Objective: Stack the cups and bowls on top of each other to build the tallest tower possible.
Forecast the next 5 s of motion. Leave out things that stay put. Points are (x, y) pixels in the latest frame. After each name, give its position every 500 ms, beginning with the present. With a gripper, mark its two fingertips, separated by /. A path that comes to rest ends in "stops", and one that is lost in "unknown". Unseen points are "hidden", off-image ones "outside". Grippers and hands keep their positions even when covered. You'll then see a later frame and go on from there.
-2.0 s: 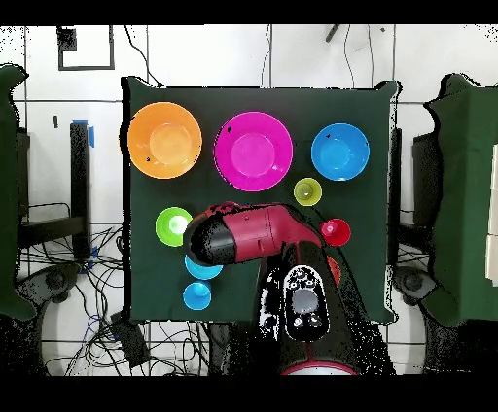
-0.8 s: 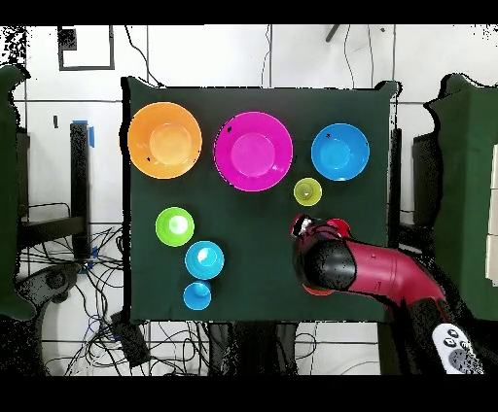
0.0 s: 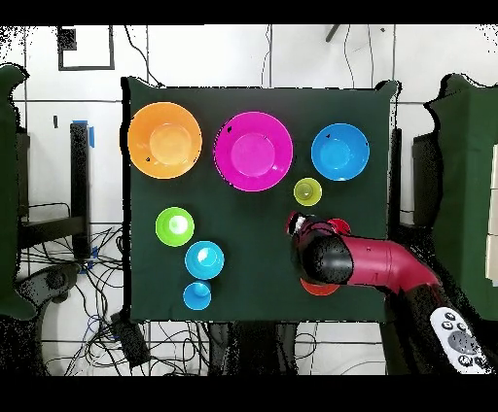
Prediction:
robot gripper: (300, 230)/(323, 236) (314, 226)/(337, 232) (331, 229)/(353, 234) (328, 229)/(350, 234) (321, 225)/(343, 231) (318, 224)/(340, 230) (317, 225)/(339, 231) (318, 230)/(340, 235) (324, 239)/(345, 245) stops

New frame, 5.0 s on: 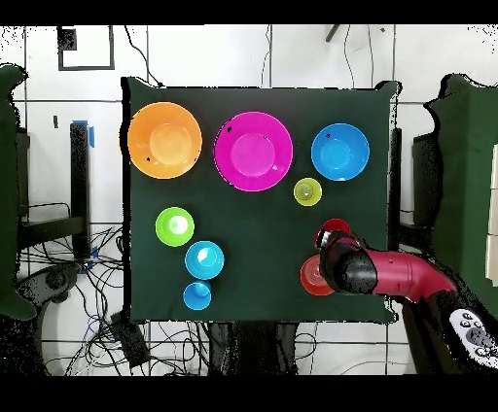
robot gripper: (325, 242)/(347, 247) (324, 241)/(346, 247) (324, 240)/(345, 246) (321, 239)/(343, 244) (317, 238)/(338, 243) (315, 238)/(336, 243) (313, 239)/(335, 244) (313, 240)/(334, 244) (317, 241)/(334, 243) (325, 240)/(335, 241) (330, 239)/(336, 240)

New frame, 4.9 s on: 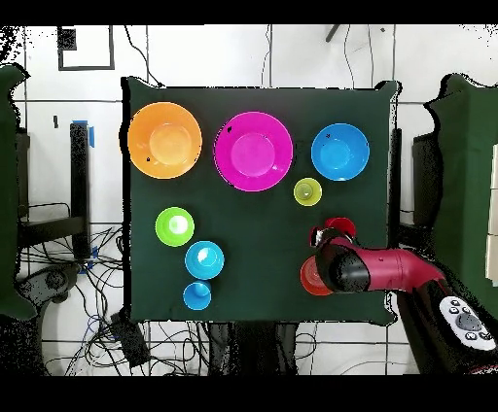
small red cup: (341, 231) (347, 227) (346, 217) (327, 194) (301, 165) hidden hidden hidden hidden hidden hidden
robot gripper: (329, 239)/(335, 240) (334, 235)/(340, 236) (332, 224)/(338, 225) (312, 201)/(318, 201) (287, 172)/(293, 172) (258, 158)/(264, 157) (238, 150)/(244, 149) (241, 152)/(247, 151) (247, 155)/(254, 154) (248, 162)/(254, 161) (252, 176)/(259, 175)

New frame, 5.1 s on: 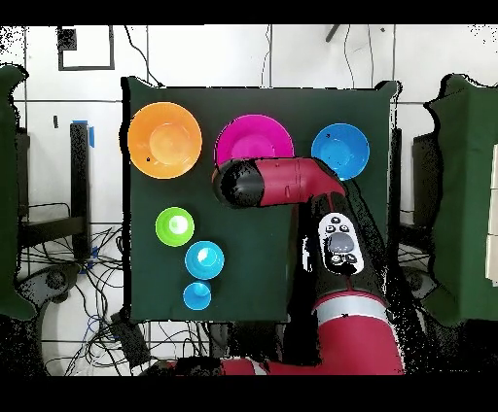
small red cup: hidden (270, 167) (270, 167) (263, 166) (260, 164) stops
robot gripper: (254, 179)/(260, 178) (255, 175)/(262, 174) (255, 174)/(263, 173) (245, 173)/(266, 173) (243, 173)/(265, 173) (243, 173)/(265, 173) (243, 164)/(266, 165) (245, 163)/(270, 165) (273, 181)/(298, 187) (300, 205)/(323, 214) (300, 225)/(322, 234)

